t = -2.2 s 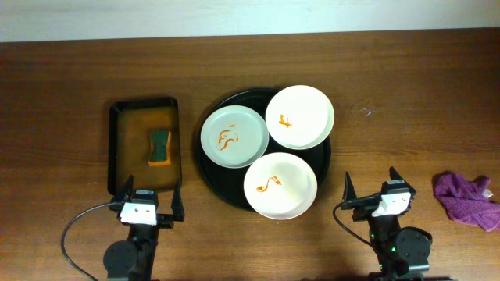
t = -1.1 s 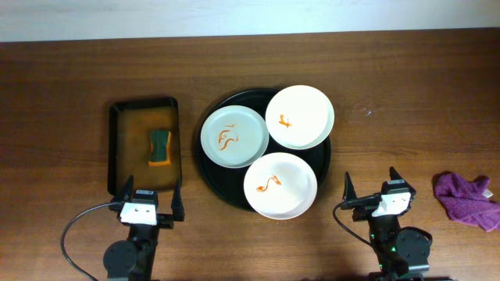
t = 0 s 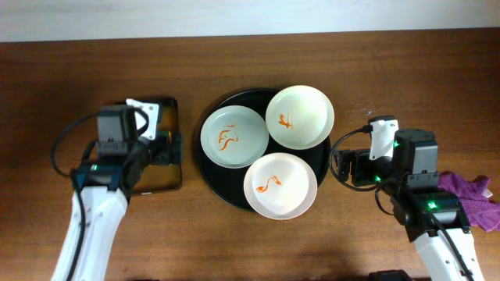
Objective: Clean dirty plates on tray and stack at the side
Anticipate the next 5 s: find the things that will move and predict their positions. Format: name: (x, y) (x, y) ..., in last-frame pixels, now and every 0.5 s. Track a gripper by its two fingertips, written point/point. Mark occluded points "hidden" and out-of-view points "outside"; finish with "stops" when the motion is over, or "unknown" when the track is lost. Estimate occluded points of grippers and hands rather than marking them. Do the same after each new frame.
green and orange sponge: (160, 148) (161, 149) (162, 147) (177, 143) (220, 155) (277, 184) (258, 168) (239, 152) (208, 138) (171, 137) (168, 138)
pale pink plate: (280, 186) (280, 186) (280, 186) (280, 186) (280, 188) (277, 195) (281, 192) (285, 188) (295, 176) (304, 147) (326, 134)
robot's left gripper: (141, 138)/(181, 141) (152, 149)/(171, 149) (161, 140)/(161, 140) (163, 144)/(163, 144) (231, 148)/(231, 148) (277, 182)/(277, 182) (276, 202)/(276, 202) (257, 177)/(257, 177) (197, 138)/(197, 138) (165, 138)/(165, 138) (165, 138)/(165, 138)
robot's right gripper: (335, 153)/(373, 147) (335, 153)/(373, 147) (333, 146)/(367, 142) (307, 191)/(328, 195) (306, 197)/(315, 199) (310, 200)/(310, 200) (311, 200)/(311, 200) (310, 199)/(310, 199) (329, 172)/(329, 172) (326, 138)/(326, 138) (335, 137)/(335, 137)

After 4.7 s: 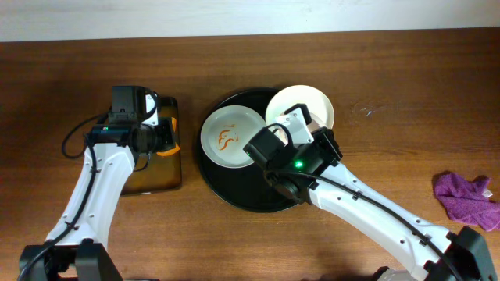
green and orange sponge: (168, 137) (168, 138) (168, 138) (168, 138) (169, 139) (225, 132) (277, 162) (271, 160) (241, 132) (218, 118) (221, 127)
pale pink plate: (301, 139) (342, 130) (375, 137) (388, 140) stops
cream plate: (300, 117) (300, 117) (300, 117) (301, 122) (302, 131) (301, 152) (284, 163) (284, 158) (287, 160) (297, 155) (309, 147)
pale blue plate: (234, 137) (234, 137) (234, 137) (236, 145) (238, 159) (239, 165) stops
robot's left gripper: (165, 138)/(165, 138) (165, 139)/(165, 139) (165, 139)/(165, 139) (165, 139)/(165, 139) (165, 140)/(165, 140) (226, 133)/(226, 133) (278, 163)/(278, 163) (270, 160)/(270, 160) (269, 129)/(269, 129) (203, 123)/(203, 123) (218, 127)/(218, 127)
robot's right gripper: (332, 132)/(332, 132) (381, 131)/(381, 131) (419, 148)/(426, 153) (337, 112)/(358, 115) (330, 126)/(330, 126) (332, 153)/(332, 153) (315, 161)/(315, 161) (316, 161)/(316, 161) (317, 163)/(317, 163) (346, 136)/(346, 136) (335, 138)/(335, 137)

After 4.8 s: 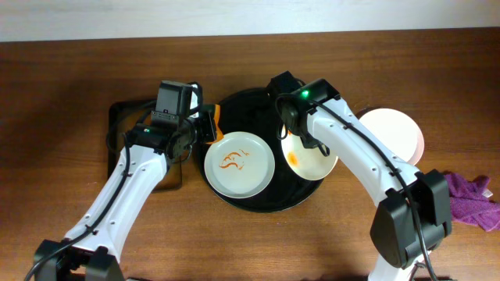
green and orange sponge: (212, 124) (240, 133) (268, 142) (289, 141) (277, 123) (286, 133) (288, 152) (284, 154) (285, 139) (287, 136) (287, 135)
cream plate: (309, 146) (307, 150) (305, 154) (303, 153) (302, 147) (304, 151) (304, 158) (304, 157) (306, 148) stops
robot's left gripper: (211, 125)/(211, 125) (276, 140)/(276, 140) (297, 146)/(297, 146) (285, 141)/(285, 141) (258, 115)/(258, 115) (290, 136)/(290, 136) (288, 155)/(288, 155) (294, 163)/(294, 163) (283, 138)/(283, 138) stops
robot's right gripper: (336, 130)/(336, 130) (334, 145)/(334, 145) (334, 146)/(334, 146) (333, 146)/(333, 146) (334, 146)/(334, 146) (336, 150)/(336, 150) (336, 151)/(336, 151) (335, 152)/(335, 152) (333, 153)/(336, 152) (320, 151)/(320, 151) (317, 156)/(318, 156)

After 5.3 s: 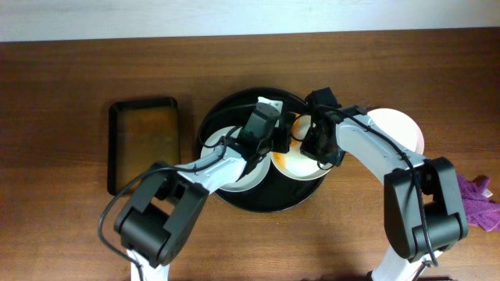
green and orange sponge: (288, 133) (280, 143) (234, 142) (201, 144) (201, 144) (201, 144) (201, 144) (201, 144) (207, 146) (243, 160) (228, 155)
cream plate: (305, 148) (304, 149) (304, 149) (307, 145) (310, 138) (314, 125) (344, 125) (389, 138) stops
robot's left gripper: (288, 130)/(288, 130) (281, 138)/(281, 138) (214, 141)/(214, 141) (200, 144)/(200, 144) (200, 144)/(200, 144) (200, 144)/(200, 144) (200, 144)/(200, 144) (200, 144)/(200, 144) (208, 145)/(208, 145) (247, 163)/(247, 163) (221, 164)/(221, 164)
robot's right gripper: (317, 158)/(317, 158) (317, 159)/(317, 159) (331, 142)/(337, 144) (333, 160)/(343, 164) (362, 131)/(363, 131) (345, 111)/(345, 110) (406, 128)/(406, 128) (304, 135)/(320, 135) (271, 163)/(272, 163) stops

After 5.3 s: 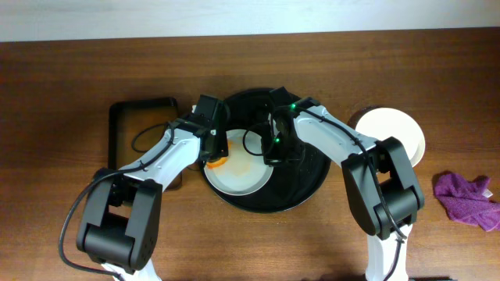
green and orange sponge: (218, 152) (193, 147) (177, 145) (170, 147) (161, 149) (148, 151) (144, 153) stops
pale blue plate: (238, 162) (279, 147) (315, 129) (358, 119) (384, 115) (386, 119) (390, 133) (392, 141) stops
robot's left gripper: (213, 150)/(213, 150) (180, 142)/(180, 142) (172, 142)/(172, 142) (149, 142)/(149, 142) (165, 158)/(165, 158) (139, 144)/(139, 144) (118, 152)/(155, 143) (122, 186)/(162, 179) (121, 192)/(163, 185) (121, 192)/(163, 186) (122, 182)/(166, 179)
robot's right gripper: (272, 166)/(272, 166) (290, 164)/(290, 164) (317, 114)/(317, 114) (411, 124)/(411, 124) (419, 129)/(419, 129) (419, 129)/(420, 129) (386, 120)/(404, 127) (379, 165)/(422, 170) (358, 158)/(403, 148) (338, 178)/(379, 167) (338, 178)/(379, 167)

